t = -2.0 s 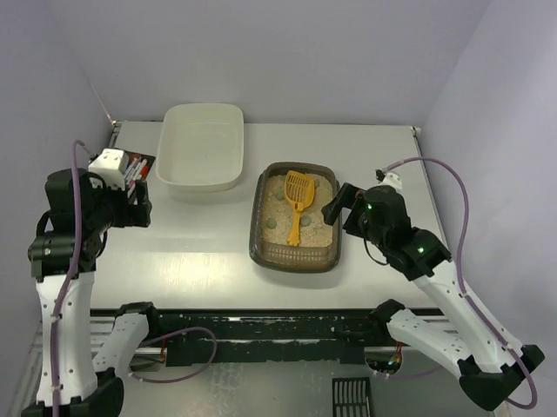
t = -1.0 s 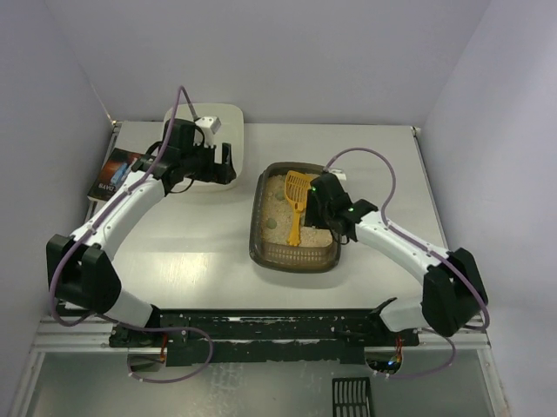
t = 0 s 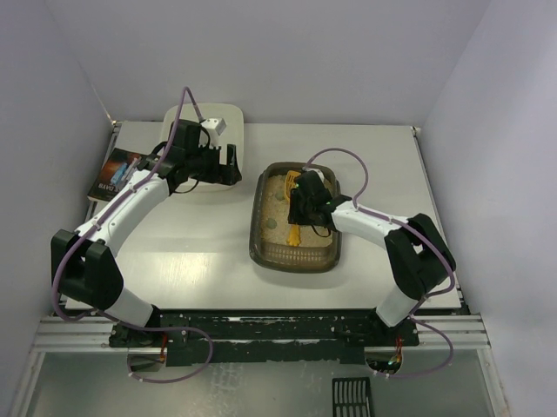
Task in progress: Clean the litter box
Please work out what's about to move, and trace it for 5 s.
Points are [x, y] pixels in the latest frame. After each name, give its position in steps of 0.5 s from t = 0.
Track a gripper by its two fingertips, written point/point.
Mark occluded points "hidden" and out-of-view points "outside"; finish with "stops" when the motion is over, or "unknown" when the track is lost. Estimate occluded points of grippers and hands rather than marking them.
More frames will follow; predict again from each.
yellow litter scoop: [298, 202] [296, 201] [295, 201] [293, 196] [295, 191] [294, 185] [289, 188] [286, 192] [283, 191] [280, 193] [276, 187]
left gripper: [238, 182]/[234, 148] [239, 182]/[234, 147] [239, 182]/[234, 147] [240, 176]/[236, 143] [256, 173]/[247, 140] [259, 183]/[257, 147] [263, 184]/[263, 155] [268, 181]/[268, 163] [268, 182]/[267, 172] [264, 185]/[263, 180] [260, 182]/[259, 178]
right gripper: [290, 222]/[302, 223] [289, 221]/[298, 222] [289, 222]/[297, 223] [291, 216]/[298, 217] [296, 212]/[304, 212] [299, 208]/[306, 208] [295, 211]/[303, 209] [292, 213]/[299, 211] [289, 215]/[298, 211] [284, 216]/[301, 211] [301, 205]/[316, 213]

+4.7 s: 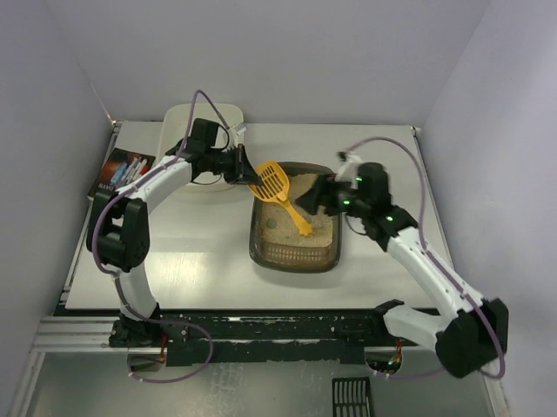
yellow litter scoop: [278, 191] [274, 183] [276, 188] [278, 192] [277, 192] [276, 193] [276, 191] [284, 182] [298, 179] [298, 189] [298, 199]
left gripper: [261, 184]/[260, 180] [259, 181]/[258, 177] [261, 184]/[260, 180] [262, 186]/[262, 182] [264, 184]/[263, 180] [264, 185]/[263, 181] [264, 182]/[263, 175] [261, 163]/[256, 149] [255, 142]/[246, 126] [256, 159]/[250, 138] [256, 177]/[253, 150]
right gripper: [297, 202]/[317, 211] [305, 207]/[315, 215] [293, 207]/[300, 213] [282, 209]/[288, 214] [277, 216]/[283, 221] [274, 219]/[280, 223] [273, 219]/[279, 223] [279, 211]/[285, 215] [291, 206]/[297, 209] [293, 215]/[300, 216] [294, 223]/[302, 223]

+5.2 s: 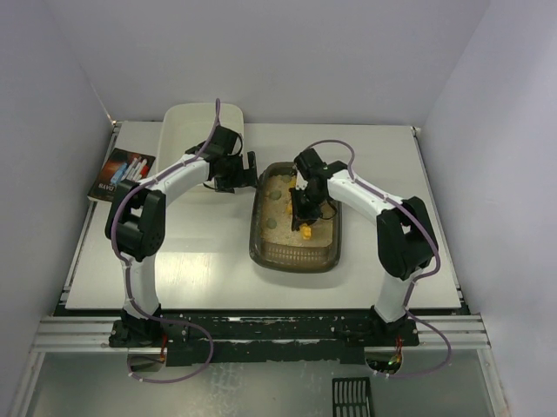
yellow litter scoop: [298, 204] [285, 203] [281, 206] [283, 208] [289, 208] [297, 221] [303, 225] [302, 217] [301, 208] [300, 216] [295, 217]
green litter clump: [278, 195] [272, 195] hidden hidden [282, 200] [290, 211] [296, 216] [299, 209] [302, 202] [297, 211] [294, 212]
left gripper: [257, 186]/[254, 155] [257, 186]/[254, 155] [258, 185]/[254, 155] [258, 186]/[254, 155] [258, 186]/[254, 155] [254, 186]/[252, 154] [247, 188]/[247, 155] [225, 199]/[232, 166] [203, 210]/[216, 176] [198, 213]/[211, 178] [198, 215]/[211, 180]
right gripper: [295, 228]/[303, 226] [278, 230]/[286, 228] [268, 229]/[275, 231] [270, 230]/[277, 234] [278, 235]/[285, 238] [284, 244]/[291, 248] [287, 248]/[293, 253] [286, 243]/[292, 247] [285, 237]/[291, 241] [284, 243]/[290, 247] [280, 239]/[286, 244]

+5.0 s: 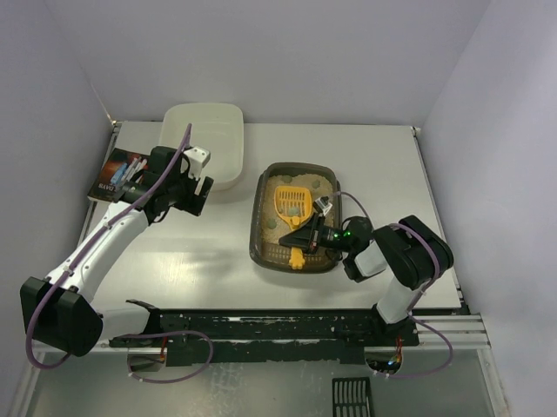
yellow litter scoop: [294, 217] [305, 209] [299, 196] [300, 215] [308, 207] [306, 210] [300, 212] [294, 214] [279, 192] [263, 164] [247, 137]
green litter clump: [293, 212] [311, 205] [306, 191] [308, 208] [309, 197] [300, 206] [293, 208] [286, 209] [272, 187] [257, 160] [242, 133]
left gripper: [198, 215]/[211, 180] [198, 215]/[211, 180] [198, 215]/[211, 181] [199, 215]/[210, 180] [200, 215]/[210, 180] [199, 215]/[209, 179] [198, 213]/[205, 178] [196, 212]/[202, 177] [188, 205]/[190, 168] [177, 196]/[177, 160] [167, 188]/[164, 151]
right gripper: [279, 240]/[285, 244] [288, 229]/[293, 235] [283, 224]/[289, 229] [285, 239]/[291, 244] [290, 232]/[296, 236] [289, 236]/[295, 241] [285, 239]/[291, 244] [280, 242]/[287, 247] [266, 216]/[272, 220] [250, 187]/[256, 191] [235, 159]/[241, 162]

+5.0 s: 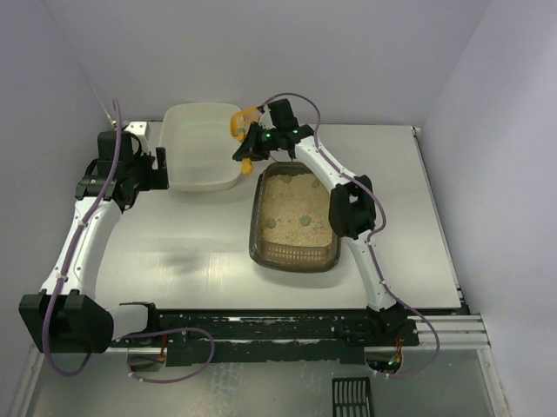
yellow litter scoop: [245, 135] [235, 142] [226, 149] [228, 146] [243, 140] [285, 152] [315, 208] [322, 220] [321, 221] [316, 220] [312, 219]
green litter clump: [241, 131] hidden hidden [213, 181] [218, 180] [218, 180] hidden hidden hidden hidden hidden
left gripper: [166, 188]/[163, 150] [163, 188]/[158, 151] [162, 189]/[156, 152] [160, 190]/[154, 153] [174, 186]/[168, 149] [214, 177]/[213, 141] [250, 195]/[256, 161] [253, 200]/[259, 167] [256, 201]/[262, 168] [255, 204]/[261, 170] [255, 208]/[259, 174]
right gripper: [233, 156]/[239, 160] [230, 168]/[236, 169] [229, 178]/[236, 177] [233, 177]/[239, 175] [247, 175]/[254, 173] [285, 189]/[293, 188] [314, 231]/[321, 229] [319, 242]/[328, 240] [317, 242]/[325, 241] [308, 242]/[316, 240] [300, 242]/[307, 240]

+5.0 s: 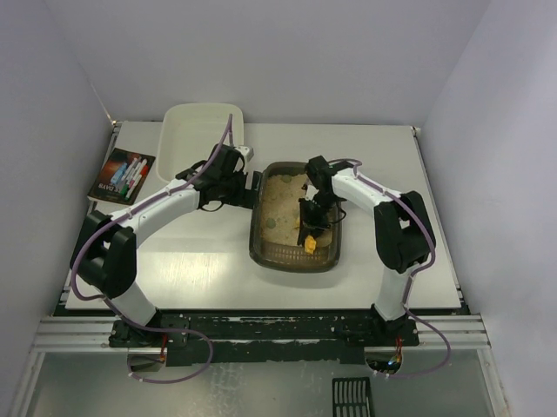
white plastic tub: [201, 147] [201, 147] [201, 147] [201, 147] [201, 147] [201, 147] [201, 147] [201, 147] [201, 147] [200, 156] [198, 174]
green litter clump: hidden hidden hidden hidden hidden hidden hidden hidden [218, 180] [217, 190] [215, 210]
left gripper: [255, 208]/[259, 174] [254, 207]/[260, 173] [254, 207]/[260, 173] [251, 207]/[259, 173] [243, 207]/[257, 174] [230, 214]/[248, 182] [218, 212]/[239, 182] [207, 199]/[228, 174] [195, 187]/[218, 166] [193, 184]/[215, 163] [192, 187]/[212, 165]
right gripper: [299, 242]/[307, 240] [299, 242]/[307, 242] [299, 242]/[306, 244] [297, 242]/[303, 245] [291, 241]/[298, 244] [289, 245]/[295, 250] [288, 247]/[294, 251] [288, 246]/[294, 251] [288, 245]/[294, 250] stops

